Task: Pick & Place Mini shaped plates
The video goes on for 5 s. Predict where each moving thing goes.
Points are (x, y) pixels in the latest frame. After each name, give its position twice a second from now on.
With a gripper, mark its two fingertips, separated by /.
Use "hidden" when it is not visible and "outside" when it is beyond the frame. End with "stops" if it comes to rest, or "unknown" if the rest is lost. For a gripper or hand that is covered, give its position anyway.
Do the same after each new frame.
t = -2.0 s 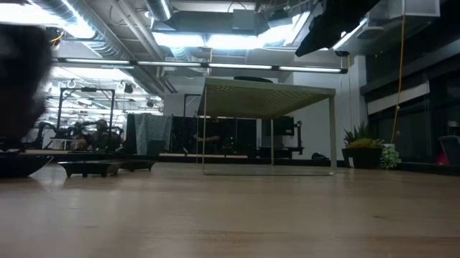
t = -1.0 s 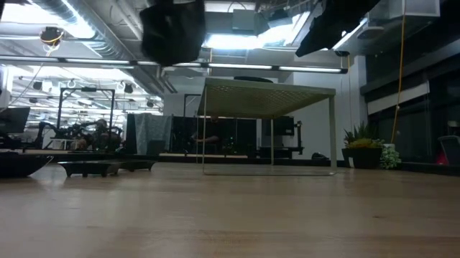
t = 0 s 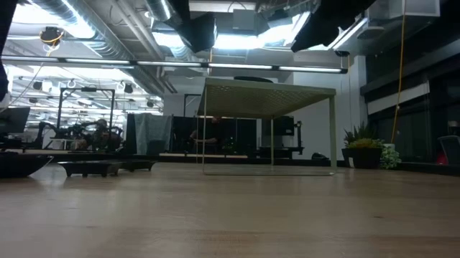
dark scalloped mini plate: (197, 33) (207, 43) (218, 59) (223, 71) (224, 79) stops
robot's left gripper: (188, 28)/(188, 28) (195, 42)/(195, 42) (205, 59)/(205, 59) (212, 77)/(212, 77) (213, 78)/(212, 78) (213, 78)/(210, 78) (213, 79)/(213, 79) (212, 73)/(212, 73) (212, 86)/(212, 86) (211, 74)/(210, 75) (219, 75)/(215, 75)
robot's right gripper: (296, 42)/(292, 51) (292, 45)/(291, 51) (291, 49)/(292, 52) (290, 49)/(292, 53) (290, 49)/(292, 53) (290, 49)/(292, 53) stops

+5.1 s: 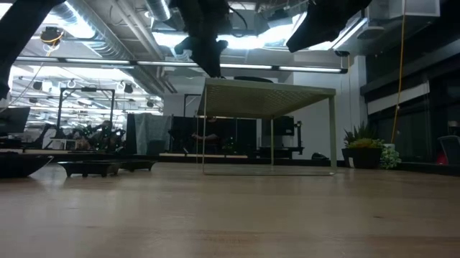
robot's left gripper: (219, 78)/(215, 79) (219, 84)/(215, 85) (218, 84)/(217, 84) (216, 85)/(216, 85) (219, 84)/(217, 84) (217, 85)/(215, 85) (215, 72)/(214, 73) (198, 54)/(198, 53) (196, 18)/(197, 17) outside outside
robot's right gripper: (287, 47)/(290, 51) (287, 47)/(290, 51) (287, 48)/(290, 51) (287, 47)/(290, 51) (287, 47)/(290, 51) (287, 47)/(290, 51) (286, 46)/(289, 50) (278, 34)/(282, 40) (285, 20)/(281, 34) (293, 5)/(285, 23) outside/(289, 18)

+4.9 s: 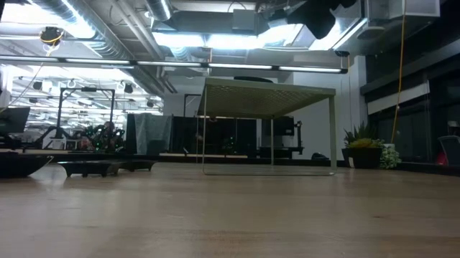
dark leaf-shaped mini plate: (14, 166) (14, 166) (14, 166) (14, 166) (14, 166) (14, 166) (13, 166) (26, 144) (43, 117) (99, 81) (163, 45)
robot's left gripper: outside (67, 11)/(66, 8) (28, 64)/(27, 66) outside/(1, 127) (31, 144)/(37, 152) (14, 156)/(16, 167) (2, 167)/(1, 173) outside (46, 115)/(46, 115) (88, 75)/(88, 75) (176, 31)/(176, 31)
robot's right gripper: outside/(287, 21) (305, 5)/(295, 27) (308, 9)/(297, 30) (310, 12)/(299, 33) (310, 12)/(299, 32) (310, 12)/(299, 32) (309, 14)/(298, 33) stops

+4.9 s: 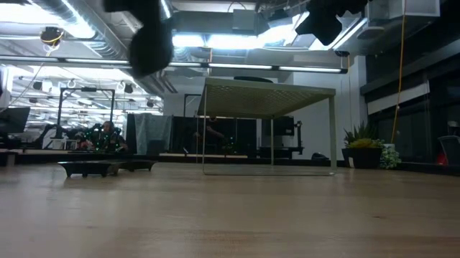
dark leaf-shaped mini plate: (151, 49) (213, 27) (231, 33) (249, 38) (253, 45) (249, 53) (245, 61) (254, 71) (254, 78) stops
robot's left gripper: (159, 39)/(159, 39) (216, 15)/(216, 15) (231, 19)/(231, 19) (246, 30)/(246, 30) (254, 45)/(254, 45) (256, 43)/(256, 42) (241, 59)/(241, 59) (243, 63)/(240, 64) (259, 28)/(258, 28) (256, 31)/(255, 31) (230, 35)/(229, 33)
robot's right gripper: (307, 11)/(297, 32) (308, 13)/(299, 34) (299, 20)/(294, 39) (291, 26)/(291, 43) (288, 29)/(290, 44) stops

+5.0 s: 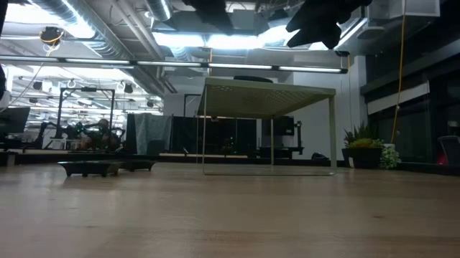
dark square footed mini plate: (89, 168) (89, 168) (89, 168) (89, 168) (89, 168) (89, 168) (89, 168) (89, 168) (96, 160) (105, 148) (127, 103)
robot's left gripper: (230, 35)/(229, 33) (183, 23)/(181, 17) (149, 46)/(146, 39) (146, 70)/(138, 65) (122, 97)/(113, 95) (110, 132)/(100, 132) (92, 156)/(83, 160) (88, 167)/(78, 171) (86, 175)/(85, 176) (96, 155)/(95, 155) (127, 99)/(127, 99)
robot's right gripper: (286, 32)/(288, 46) (290, 28)/(288, 42) (293, 24)/(290, 39) (301, 28)/(297, 44) (301, 28)/(297, 44) (297, 37)/(295, 53) (287, 36)/(283, 54) (287, 27)/(283, 46) (287, 27)/(283, 46) (288, 27)/(283, 45) (290, 30)/(284, 47)

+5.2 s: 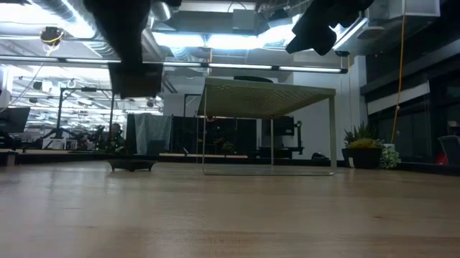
dark square footed mini plate: (136, 80) (189, 40) (217, 32) (239, 36) (257, 54) (257, 75) hidden hidden hidden hidden hidden
robot's left gripper: (137, 78)/(137, 77) (194, 37)/(194, 36) (220, 32)/(220, 32) (239, 38)/(239, 38) (259, 56)/(259, 56) (259, 79)/(259, 79) (255, 81)/(256, 82) (255, 62)/(257, 63) (219, 44)/(219, 43) (186, 57)/(184, 56) (140, 72)/(137, 71)
robot's right gripper: (293, 34)/(287, 50) (294, 35)/(287, 51) (283, 34)/(279, 47) (271, 35)/(273, 45) (272, 9)/(278, 23) (275, 18)/(281, 29) stops

